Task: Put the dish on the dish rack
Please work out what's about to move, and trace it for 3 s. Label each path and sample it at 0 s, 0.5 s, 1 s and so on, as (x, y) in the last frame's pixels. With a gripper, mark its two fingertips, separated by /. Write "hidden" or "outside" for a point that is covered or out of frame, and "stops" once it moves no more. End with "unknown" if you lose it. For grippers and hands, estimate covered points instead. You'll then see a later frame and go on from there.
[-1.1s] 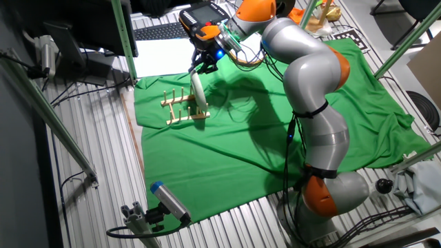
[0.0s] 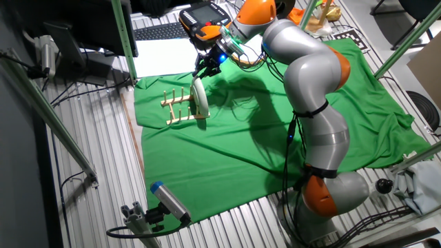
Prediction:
gripper: (193, 75)/(198, 78) (195, 75)/(199, 79) (199, 70)/(204, 72) (204, 68)/(206, 69) (211, 66)/(211, 66) stops

